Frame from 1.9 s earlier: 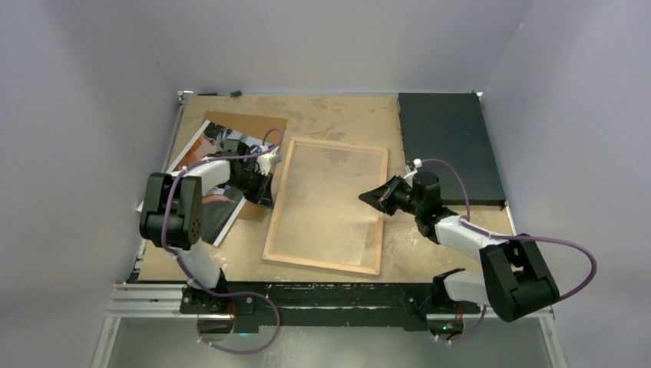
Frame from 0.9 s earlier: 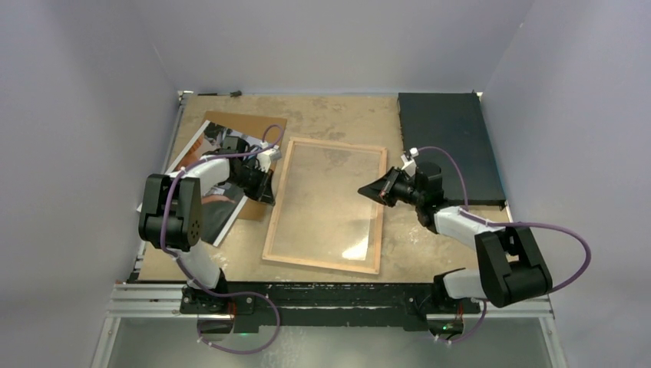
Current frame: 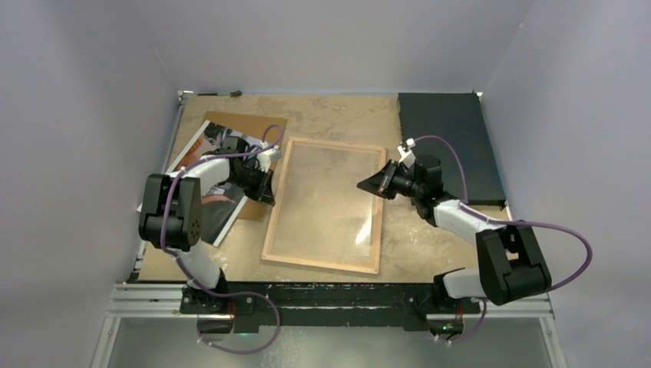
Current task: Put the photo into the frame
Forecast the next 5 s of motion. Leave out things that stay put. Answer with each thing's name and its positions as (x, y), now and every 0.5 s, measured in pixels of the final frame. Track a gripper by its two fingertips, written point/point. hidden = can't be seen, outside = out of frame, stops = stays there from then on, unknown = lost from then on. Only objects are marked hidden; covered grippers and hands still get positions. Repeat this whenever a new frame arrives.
robot's right gripper: (358, 184)/(358, 184) (358, 183)/(358, 183) (359, 184)/(359, 184) (360, 184)/(360, 184) (361, 191)/(361, 191) (361, 190)/(361, 190) (362, 192)/(362, 192) (362, 194)/(362, 194) (357, 187)/(367, 193) stops

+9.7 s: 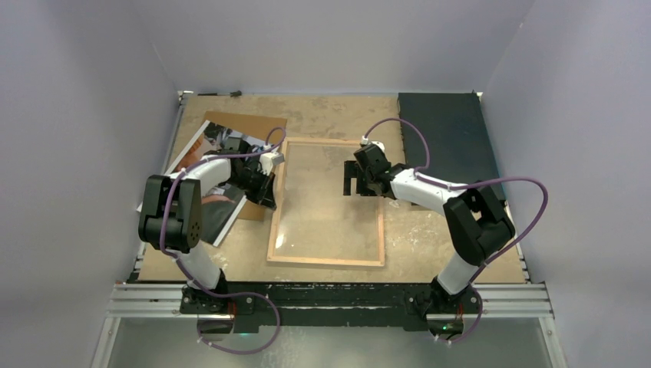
robot's left gripper: (276, 207)/(276, 207) (275, 205)/(275, 205) (272, 196)/(273, 196) (270, 193)/(271, 193) (270, 192)/(270, 193) (270, 193)/(270, 193) (270, 193)/(270, 193) (271, 198)/(271, 199) (273, 204)/(274, 204) stops
robot's right gripper: (348, 190)/(375, 190) (347, 186)/(374, 187) (352, 162)/(377, 165) (354, 158)/(371, 160) (356, 153)/(372, 155) (363, 151)/(372, 152) (363, 152)/(371, 154) (368, 165)/(379, 168) (373, 198)/(374, 198) (376, 219)/(377, 219) (376, 240)/(376, 241)

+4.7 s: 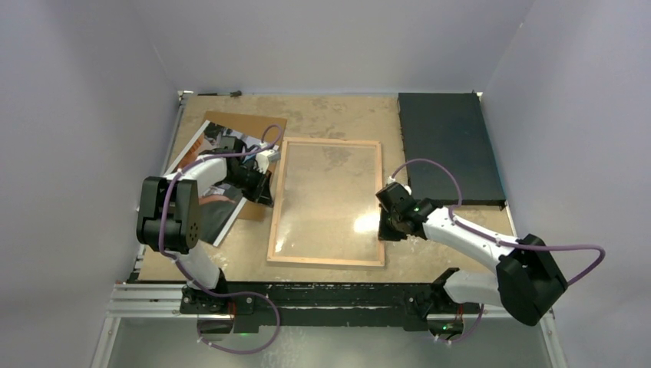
wooden picture frame: (329, 201) (329, 201) (329, 201) (329, 201) (329, 201) (329, 201) (327, 196) (324, 188) (322, 182) (320, 179) (313, 178)
clear plastic sheet: (329, 201) (329, 201) (329, 201) (329, 201) (329, 201) (329, 201) (327, 196) (324, 188) (322, 182) (319, 179) (312, 178)
robot's left gripper: (273, 204)/(273, 205) (272, 205)/(273, 205) (272, 205)/(272, 205) (272, 205)/(272, 205) (269, 205)/(270, 206) (268, 208)/(268, 208) (274, 208)/(274, 208) (261, 195)/(262, 195) (279, 198)/(279, 198) (276, 167)/(281, 173) (301, 170)/(307, 183)
robot's right gripper: (379, 237)/(380, 237) (373, 241)/(374, 241) (373, 242)/(374, 242) (369, 241)/(370, 241) (358, 218)/(381, 222) (363, 213)/(389, 222) (357, 211)/(380, 220) (345, 184)/(357, 190) (327, 195)/(332, 196) (327, 187)/(333, 187) (322, 182)/(324, 185)

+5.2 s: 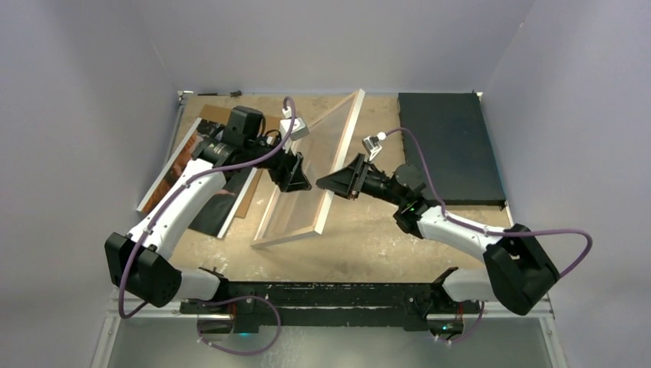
wooden picture frame: (310, 177) (311, 166) (308, 162) (305, 163) (304, 165) (303, 167) (303, 167) stops
clear plastic sheet: (309, 177) (309, 167) (305, 164) (302, 165) (300, 167) (298, 169) (295, 170) (290, 170) stops
robot's left gripper: (303, 170)/(312, 186) (296, 141)/(312, 161) (287, 146)/(306, 166) (287, 150)/(305, 168) (284, 154)/(298, 168) (287, 165)/(295, 175) (282, 166)/(287, 171) (277, 165)/(279, 166) (279, 162)/(280, 163) (274, 157)/(279, 160) (272, 158)/(279, 163)
robot's right gripper: (317, 181)/(318, 183) (309, 160)/(309, 162) (302, 162)/(301, 163) stops

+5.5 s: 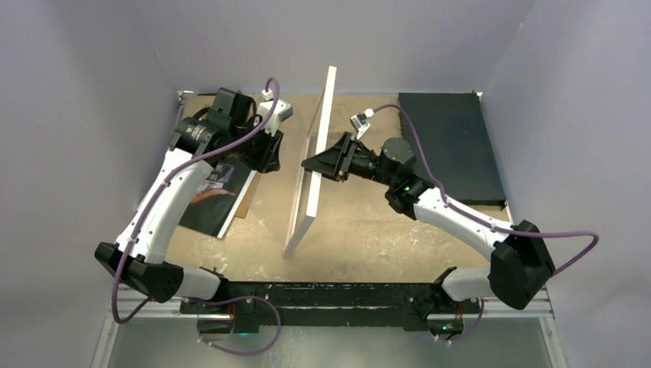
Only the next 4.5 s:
wooden picture frame: (310, 167) (332, 169) (347, 151) (333, 149) (321, 164) (326, 166) (327, 167) (329, 166) (321, 164) (322, 167)
clear plastic sheet: (284, 169) (273, 153) (254, 97) (232, 79) (212, 55) (215, 55) (214, 55) stops
robot's left gripper: (274, 163)/(279, 167) (265, 144)/(266, 144) (236, 101)/(237, 102) (212, 81)/(213, 82) (186, 77)/(187, 77) (194, 83)/(195, 84) (193, 87)/(194, 87) stops
robot's right gripper: (304, 162)/(306, 165) (328, 179)/(334, 182) (354, 199)/(362, 201) (350, 191)/(358, 191) (369, 160)/(369, 160) (355, 144)/(358, 141) (277, 170)/(293, 160) (277, 173)/(281, 171) (283, 183)/(285, 181) (289, 208)/(289, 208)

